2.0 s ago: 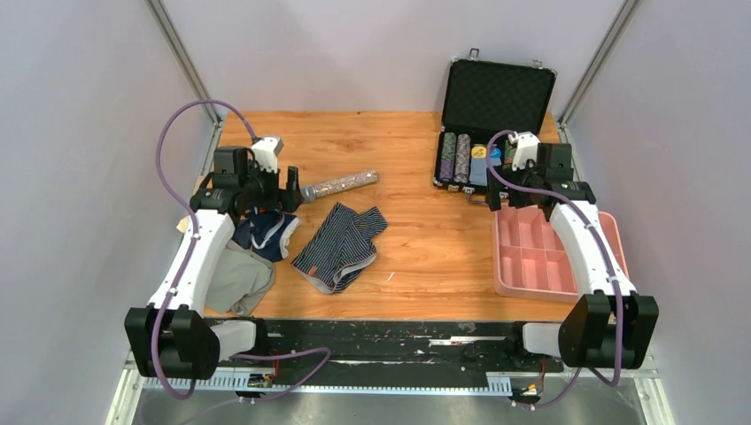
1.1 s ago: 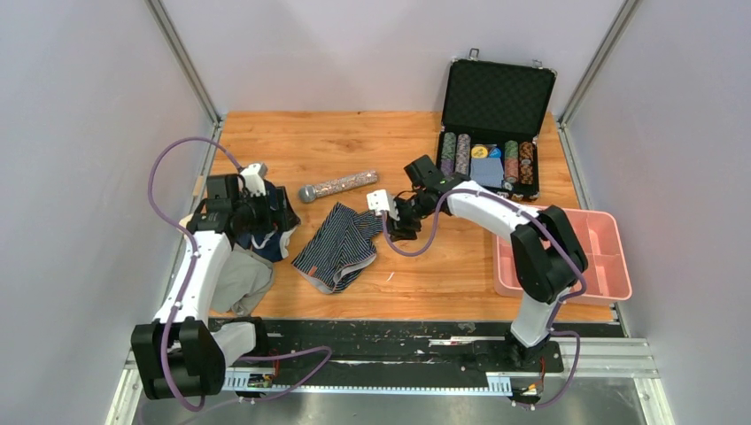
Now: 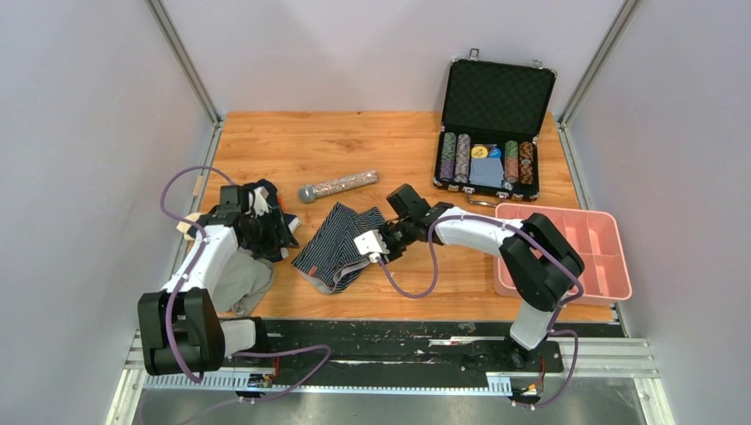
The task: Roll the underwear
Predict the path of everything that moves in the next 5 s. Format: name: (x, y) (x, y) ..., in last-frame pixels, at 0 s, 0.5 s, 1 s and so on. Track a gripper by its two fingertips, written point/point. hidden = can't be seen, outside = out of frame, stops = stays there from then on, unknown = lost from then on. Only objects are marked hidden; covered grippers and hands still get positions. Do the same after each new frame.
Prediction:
navy striped underwear: (339, 247) (339, 247) (343, 245) (346, 244) (347, 245) (349, 245) (353, 227) (360, 194) (368, 201) (375, 227) (380, 248)
robot's left gripper: (279, 253)/(297, 245) (279, 255)/(298, 246) (278, 256)/(299, 246) (293, 266)/(305, 260) (301, 269)/(314, 263) (305, 272)/(309, 270) (311, 250)/(311, 250) (312, 171)/(312, 171) (305, 129)/(305, 129) (324, 245)/(324, 245) (319, 287)/(326, 282)
robot's right gripper: (374, 259)/(368, 247) (374, 259)/(369, 249) (374, 245)/(373, 244) (396, 247)/(395, 246) (398, 246)/(397, 245) (399, 245)/(399, 244) (408, 233)/(408, 231) (420, 157)/(420, 155) (435, 128)/(435, 126) (439, 219)/(440, 218) (437, 291)/(435, 284)

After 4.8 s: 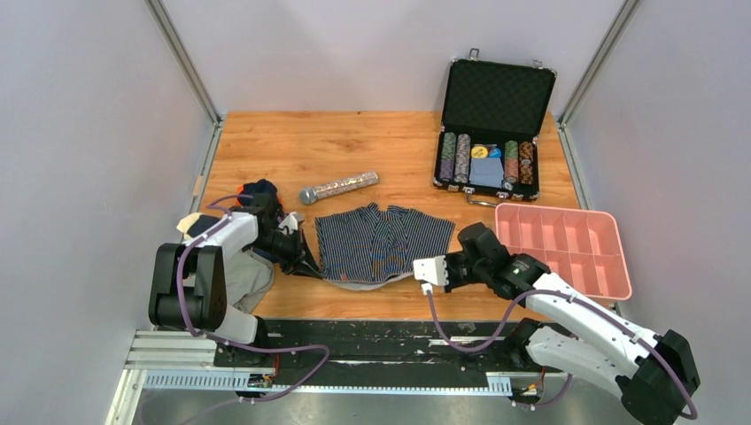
robot's left gripper: (324, 275)/(324, 275) (308, 279)/(324, 269) (343, 218)/(343, 218) (373, 209)/(373, 209) (377, 205)/(377, 205) (368, 193)/(378, 194) (314, 207)/(323, 205) (316, 219)/(324, 217) (319, 217)/(326, 215) (323, 215)/(323, 215) (320, 216)/(320, 216)
robot's right gripper: (438, 268)/(437, 266) (440, 300)/(435, 282) (422, 236)/(423, 234) (432, 225)/(433, 224) (436, 225)/(437, 224) (438, 213)/(439, 210) (396, 211)/(398, 202) (395, 217)/(396, 208) (398, 224)/(400, 216) (392, 228)/(392, 220) (342, 275)/(338, 265)

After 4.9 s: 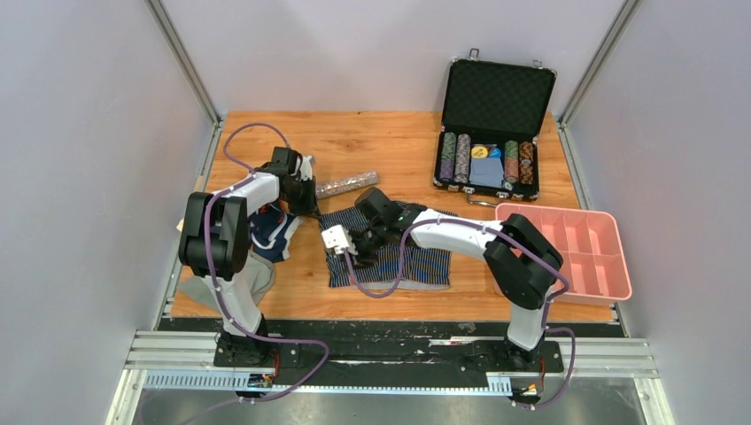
navy striped underwear: (388, 244) (388, 244) (388, 244) (388, 244) (388, 245) (386, 246) (389, 248) (398, 247) (406, 247) (412, 247) (416, 247)
robot's left gripper: (320, 216)/(320, 216) (319, 217)/(319, 217) (320, 217)/(320, 217) (320, 217)/(320, 217) (321, 217)/(321, 217) (320, 214)/(320, 214) (322, 194)/(322, 194) (362, 188)/(362, 188) (395, 193)/(395, 193) (425, 202)/(425, 202) (439, 206)/(439, 206)
robot's right gripper: (345, 270)/(341, 260) (331, 282)/(325, 272) (335, 287)/(327, 277) (336, 287)/(328, 279) (333, 286)/(326, 280) (325, 281)/(323, 279) (337, 274)/(335, 272) (357, 273)/(356, 271) (384, 281)/(383, 278) (403, 284)/(402, 282) (414, 288)/(414, 286)

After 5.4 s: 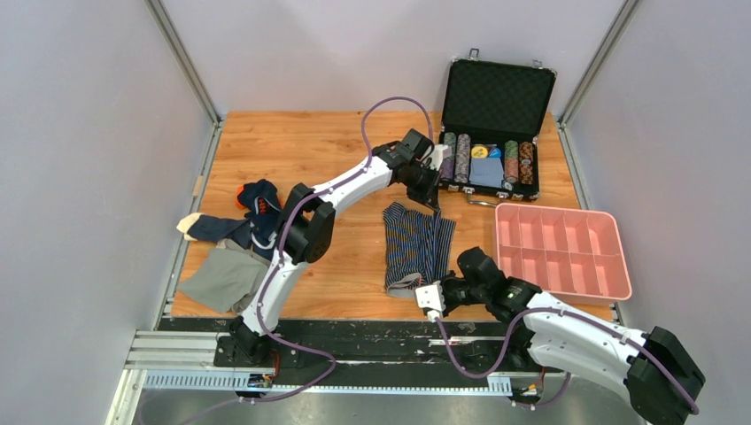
robot's left gripper: (439, 209)/(439, 209) (444, 214)/(444, 214) (446, 217)/(447, 218) (442, 205)/(452, 209) (438, 230)/(449, 234) (443, 234)/(449, 237) (440, 228)/(449, 232) (441, 237)/(448, 240) (444, 235)/(444, 235) (438, 218)/(438, 218) (441, 211)/(441, 211)
robot's right gripper: (419, 294)/(419, 292) (421, 295)/(421, 292) (425, 298)/(425, 296) (427, 300)/(426, 298) (428, 302)/(428, 298) (428, 301)/(428, 299) (428, 301)/(427, 299) (427, 301)/(427, 299) (426, 298)/(426, 295) (436, 284)/(435, 282) (442, 280)/(441, 275)

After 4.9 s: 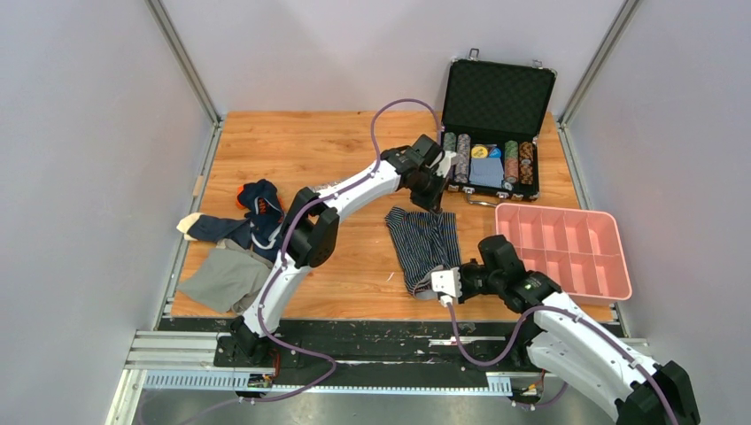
robot's left gripper: (439, 214)/(439, 214) (447, 211)/(447, 211) (449, 212)/(449, 212) (455, 217)/(455, 217) (457, 218)/(457, 218) (457, 218)/(457, 218) (458, 213)/(459, 214) (448, 207)/(461, 211) (428, 245)/(429, 246) (444, 281)/(444, 281) (440, 282)/(440, 283)
robot's right gripper: (441, 279)/(440, 277) (443, 278)/(449, 251) (443, 247)/(457, 246) (461, 255)/(474, 260) (457, 272)/(470, 279) (455, 268)/(469, 275) (460, 285)/(472, 291) (460, 267)/(471, 272) (451, 234)/(452, 234) (457, 227)/(458, 227) (459, 226)/(460, 226)

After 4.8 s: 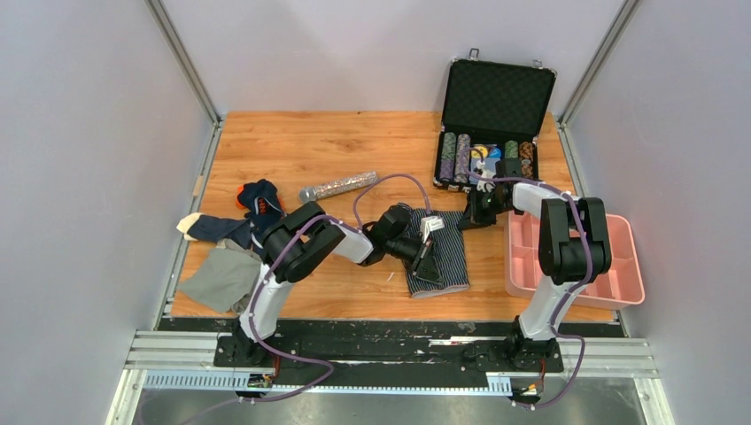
navy striped underwear: (435, 252) (434, 251) (431, 250) (427, 253) (421, 256) (410, 253) (404, 246) (404, 244) stops
robot's left gripper: (443, 283)/(443, 283) (433, 273)/(435, 279) (373, 223)/(382, 227) (342, 216)/(353, 219) (333, 209)/(344, 212) (325, 201)/(337, 203) (352, 234)/(352, 234) (374, 249)/(374, 249) (369, 240)/(369, 240) (368, 223)/(372, 228) (370, 238)/(369, 248)
robot's right gripper: (458, 226)/(459, 226) (458, 223)/(459, 223) (439, 246)/(444, 228) (425, 280)/(416, 252) (404, 295)/(399, 265) (368, 263)/(379, 238) (403, 218)/(410, 208) (439, 226)/(439, 226) (443, 242)/(444, 241) (442, 252)/(443, 250) (440, 259)/(440, 245)

